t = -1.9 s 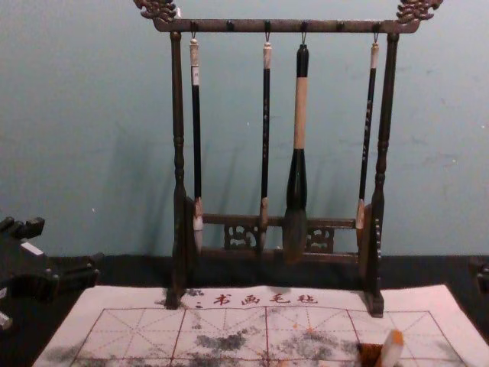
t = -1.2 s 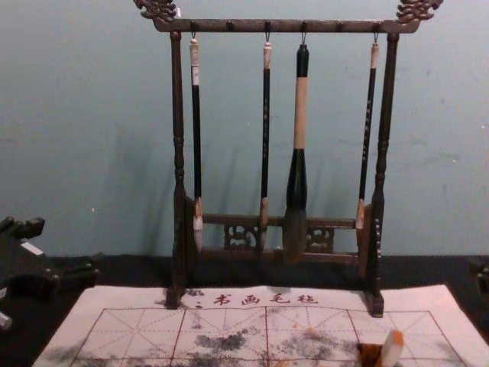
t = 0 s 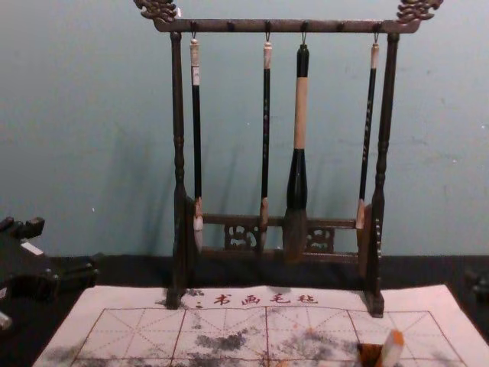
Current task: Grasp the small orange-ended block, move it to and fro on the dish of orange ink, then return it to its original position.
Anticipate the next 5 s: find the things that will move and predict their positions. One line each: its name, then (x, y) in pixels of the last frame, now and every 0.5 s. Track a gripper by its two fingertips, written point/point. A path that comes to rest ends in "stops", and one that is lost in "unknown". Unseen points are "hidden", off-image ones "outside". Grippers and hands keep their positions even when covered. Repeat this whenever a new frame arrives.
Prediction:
orange-ended block: (387, 359) (387, 359) (387, 359) (387, 359) (387, 359) (387, 359) (387, 358) (387, 358) (384, 350) (375, 326) (351, 278)
robot's right gripper: (470, 275)/outside (438, 355)/outside (379, 363)/(439, 327) (359, 346)/(422, 322) (357, 347)/(420, 323) (366, 342)/(410, 326) (383, 337)/(398, 331) (387, 336)/(396, 333) (385, 327)/(394, 323) (376, 304)/(384, 300) (369, 233)/(376, 227)

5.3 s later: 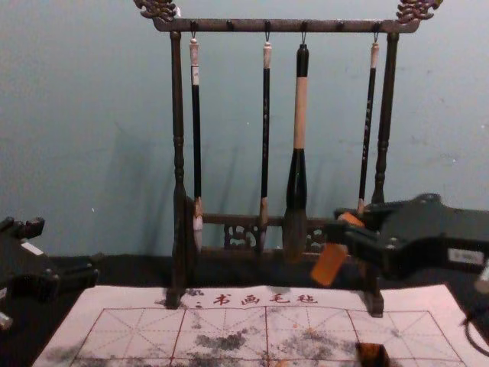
orange-ended block: (336, 249) (291, 284) (279, 326) (274, 344) (268, 349) (272, 348) (284, 354) (285, 364) (266, 365) (249, 363) (238, 363)
robot's right gripper: (333, 224)/(339, 218) (279, 265)/(283, 258) (267, 307)/(271, 299) (260, 325)/(263, 317) (254, 331)/(258, 323) (257, 328)/(260, 320) (270, 336)/(273, 328) (273, 357)/(276, 348) (251, 359)/(254, 350) (232, 347)/(235, 338) (221, 347)/(224, 338)

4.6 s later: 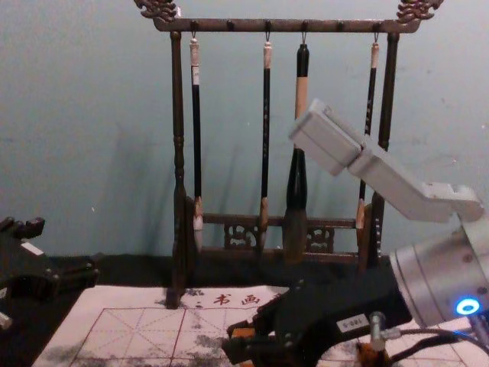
orange-ended block: (246, 362) (236, 363) (245, 355) (255, 349) (268, 354) (280, 359) (279, 364) (263, 365) (251, 362) (256, 353) (268, 347)
robot's right gripper: (229, 346)/(233, 337) (220, 347)/(223, 338) (224, 336)/(228, 328) (240, 329)/(243, 322) (260, 327)/(263, 320) (268, 336)/(272, 328) (267, 349)/(271, 341) (249, 356)/(252, 347) (228, 345)/(232, 337) (236, 335)/(240, 328) (255, 327)/(259, 320)

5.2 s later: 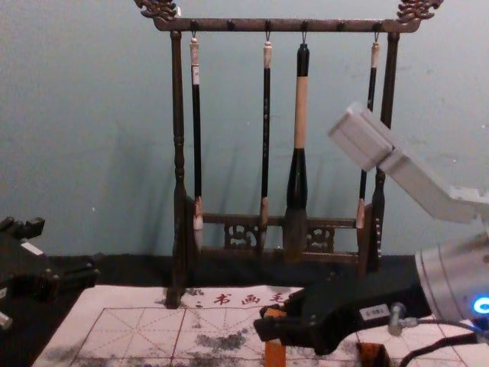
orange-ended block: (275, 345) (287, 353) (276, 361) (262, 365) (254, 361) (253, 350) (266, 327) (280, 305) (318, 298) (374, 300) (392, 312)
robot's right gripper: (261, 325)/(265, 318) (272, 335)/(276, 328) (266, 345)/(269, 338) (248, 350)/(251, 342) (234, 345)/(238, 338) (239, 333)/(244, 326) (256, 327)/(260, 320) (261, 305)/(266, 299) (323, 227)/(329, 222) (380, 254)/(387, 249) (384, 287)/(392, 282)

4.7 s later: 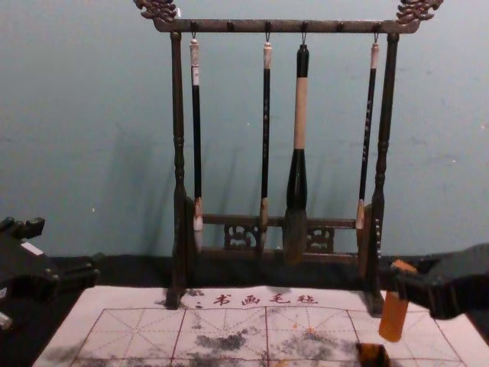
orange-ended block: (397, 301) (389, 319) (384, 331) (379, 344) (376, 351) (374, 354) (381, 356) stops
robot's right gripper: (386, 273)/(393, 268) (380, 292)/(387, 288) (373, 301)/(381, 297) (368, 319)/(375, 314) (363, 332)/(370, 327) (362, 335)/(369, 330) (353, 341)/(374, 326) (340, 348)/(385, 318) (371, 221)/(431, 201) (423, 292)/(485, 266) (423, 295)/(485, 269)

